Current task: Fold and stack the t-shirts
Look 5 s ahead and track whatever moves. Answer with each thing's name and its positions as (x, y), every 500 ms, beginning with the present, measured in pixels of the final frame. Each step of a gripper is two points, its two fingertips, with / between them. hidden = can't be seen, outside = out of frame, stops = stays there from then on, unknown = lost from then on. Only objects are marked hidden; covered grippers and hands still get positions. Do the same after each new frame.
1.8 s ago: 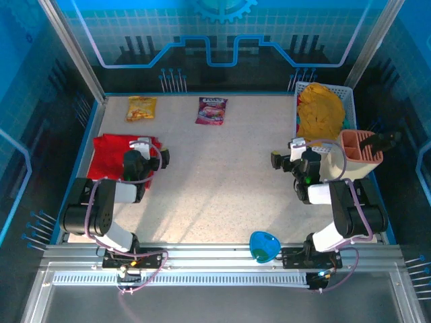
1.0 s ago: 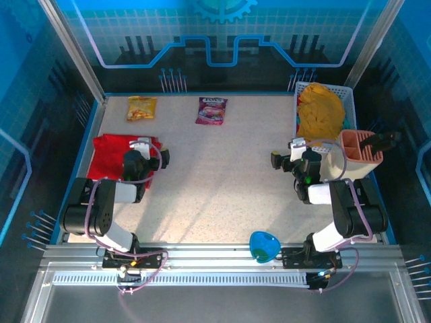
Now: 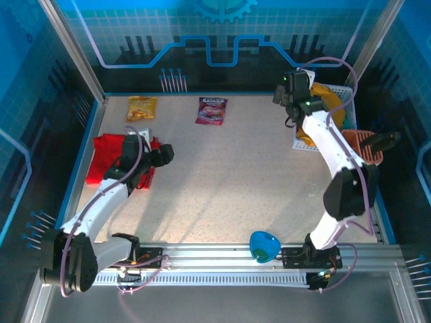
robot's left gripper: (151, 153)/(169, 149) (149, 162)/(166, 158) (150, 167)/(167, 162) (152, 168)/(168, 163) (156, 169)/(171, 164) (159, 169)/(174, 164) (160, 162)/(175, 156) (162, 169)/(177, 163) stops
robot's right gripper: (284, 94)/(309, 101) (306, 121)/(325, 127) (306, 128)/(315, 131) (319, 121)/(319, 121) (312, 100)/(312, 100) (281, 95)/(281, 95) (255, 100)/(262, 99) (294, 121)/(320, 125) (303, 141)/(321, 146) (312, 144)/(312, 144) (312, 115)/(312, 115)

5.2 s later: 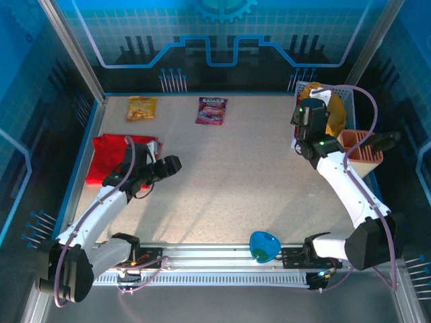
mustard yellow t-shirt: (320, 112) (304, 103) (255, 129) (207, 155) (216, 155) (220, 155) (219, 154) (214, 151) (211, 149) (224, 133) (245, 131)
robot's left gripper: (166, 170)/(179, 164) (167, 171)/(180, 165) (166, 168)/(180, 161) (163, 171)/(177, 164) (167, 169)/(180, 163) (175, 176)/(187, 169) (185, 153)/(187, 151) (184, 134)/(186, 133) (185, 133)/(187, 132) (204, 103)/(206, 102) (217, 82)/(220, 81)
robot's right gripper: (311, 107)/(311, 107) (272, 83)/(273, 83) (173, 121)/(173, 121) (229, 156)/(229, 156) (223, 184)/(235, 173) (244, 159)/(267, 155) (234, 173)/(255, 168) (214, 181)/(236, 174) (210, 175)/(220, 171) (258, 121)/(258, 121) (286, 96)/(286, 96)

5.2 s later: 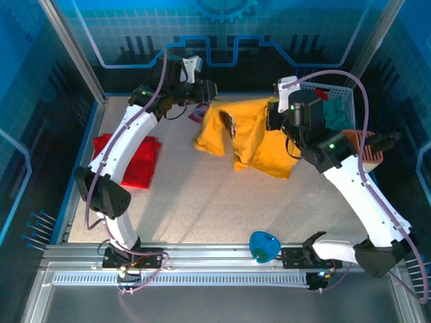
mustard yellow t-shirt: (253, 137) (234, 149) (225, 165) (226, 169) (227, 169) (219, 169) (216, 169) (214, 168) (233, 149) (233, 147) (230, 148)
robot's left gripper: (210, 91)/(215, 91) (182, 128)/(191, 125) (182, 144)/(194, 140) (190, 158)/(200, 154) (196, 154)/(197, 154) (182, 141)/(182, 140) (177, 158)/(177, 158) (174, 155)/(175, 155) (160, 151)/(161, 151) (158, 157)/(158, 157) (161, 145)/(161, 144)
robot's right gripper: (272, 103)/(273, 103) (217, 159)/(217, 159) (216, 187)/(225, 180) (257, 179)/(279, 180) (263, 177)/(275, 181) (268, 151)/(270, 151) (264, 171)/(277, 175) (267, 157)/(267, 157) (282, 74)/(282, 74) (266, 134)/(289, 138) (277, 181)/(296, 185)

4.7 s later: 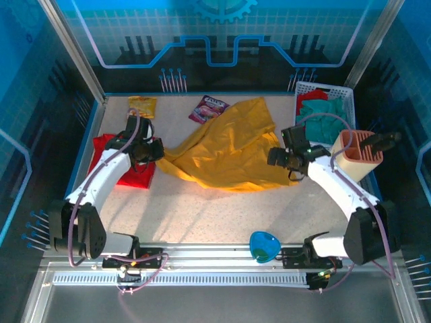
robot's left gripper: (159, 154)/(160, 153) (161, 134)/(165, 133) (156, 168)/(169, 164) (161, 182)/(169, 178) (164, 179)/(169, 177) (169, 163)/(170, 163) (160, 169)/(173, 164) (168, 175)/(177, 171) (172, 169)/(173, 168) (166, 156)/(166, 156) (181, 142)/(190, 139)
robot's right gripper: (274, 158)/(296, 163) (279, 181)/(291, 184) (285, 178)/(285, 178) (286, 177)/(286, 178) (287, 177)/(287, 177) (288, 176)/(288, 176) (288, 174)/(289, 174) (288, 174)/(288, 174) (289, 173)/(289, 173) stops

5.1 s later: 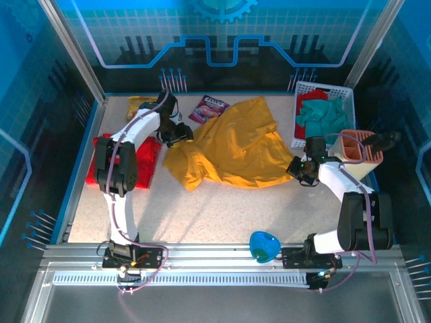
mustard yellow t-shirt: (230, 148) (230, 148) (230, 148) (230, 151) (232, 157) (236, 167) (229, 176) (229, 177) stops
robot's left gripper: (180, 145)/(190, 141) (160, 168)/(167, 164) (162, 166)/(167, 163) (162, 160)/(162, 160) (152, 172)/(153, 171) (151, 208)/(151, 207) (150, 222)/(158, 214) (176, 148)/(186, 144) (186, 149)/(196, 147) (192, 150)/(194, 149) (190, 137)/(191, 137)
robot's right gripper: (292, 172)/(292, 173) (291, 172)/(291, 172) (291, 173)/(291, 173) (291, 174)/(291, 174) (299, 182)/(300, 182) (307, 194)/(308, 195) (302, 189)/(315, 200) (283, 187)/(302, 197) (277, 184)/(296, 193) (275, 178)/(293, 187) (275, 175)/(293, 185)

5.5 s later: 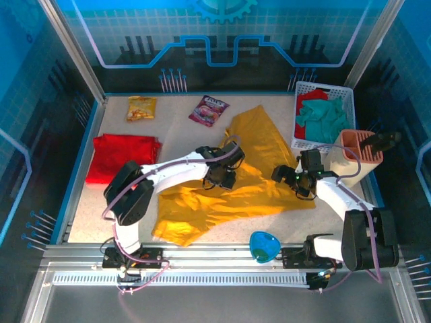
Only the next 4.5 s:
mustard yellow t-shirt: (232, 181) (232, 181) (232, 181) (232, 181) (231, 180) (229, 176) (225, 172) stops
robot's left gripper: (222, 182)/(228, 184) (193, 148)/(204, 146) (207, 146)/(216, 143) (216, 131)/(224, 130) (218, 137)/(220, 137) (209, 117)/(209, 117) (183, 96)/(184, 96) (169, 88)/(182, 92) (167, 118)/(181, 118) (182, 144)/(192, 145)
robot's right gripper: (275, 176)/(294, 186) (275, 177)/(294, 186) (276, 177)/(294, 187) (276, 177)/(295, 186) (279, 177)/(297, 187) (286, 178)/(298, 187) (294, 188)/(305, 197) (294, 189)/(305, 199) (286, 185)/(301, 194) (266, 168)/(285, 172)

